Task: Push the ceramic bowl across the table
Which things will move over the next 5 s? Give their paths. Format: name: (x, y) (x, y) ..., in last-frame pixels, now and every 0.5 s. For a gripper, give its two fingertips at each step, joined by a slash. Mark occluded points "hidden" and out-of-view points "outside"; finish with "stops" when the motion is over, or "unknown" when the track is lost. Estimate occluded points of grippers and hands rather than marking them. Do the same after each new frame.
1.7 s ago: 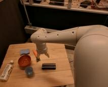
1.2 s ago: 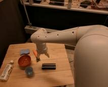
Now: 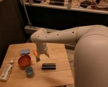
robot's right gripper: (38, 57)/(49, 56) (38, 57)/(49, 56) (37, 55)/(47, 54) (32, 51)/(42, 49) (28, 52)/(37, 49) (29, 55)/(38, 51) (32, 57)/(41, 54) (35, 57)/(38, 56) (34, 57)/(35, 57) (33, 57)/(33, 56) (31, 58)/(32, 57)

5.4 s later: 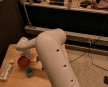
red-brown ceramic bowl: (24, 61) (22, 62) (15, 66) (9, 69) (8, 70) stops
plastic bottle with white label: (7, 71) (7, 71) (5, 72) (1, 72) stops
robot's right gripper: (32, 59)/(33, 58) (31, 59)/(32, 58) (24, 62)/(25, 62) (17, 66)/(18, 66) (20, 62)/(20, 62) (21, 58)/(22, 58) (18, 58)/(18, 57) (14, 57)/(14, 56) (11, 59)/(12, 58) (11, 61)/(12, 61) (11, 63)/(12, 62)

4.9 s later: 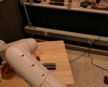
red-brown ceramic bowl: (8, 70) (7, 73) (6, 75) (6, 75) (6, 75) (6, 75) (6, 75) (6, 76) (4, 80) (2, 84) (2, 85)
robot's right gripper: (11, 62)/(12, 62) (14, 67)/(14, 67) (16, 67)/(16, 67) (16, 60)/(17, 60) (13, 61)/(14, 61) (9, 64)/(10, 63) (7, 65)/(7, 64) (7, 66)/(8, 65) (8, 71)/(9, 70) (5, 79)/(5, 78) (5, 79)/(5, 78)

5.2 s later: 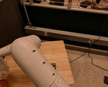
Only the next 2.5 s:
robot's right gripper: (6, 75)/(6, 74) (6, 73)/(6, 72) (6, 76)/(6, 75) (5, 81)/(6, 80) (7, 81)/(7, 80) (8, 76)/(8, 75)

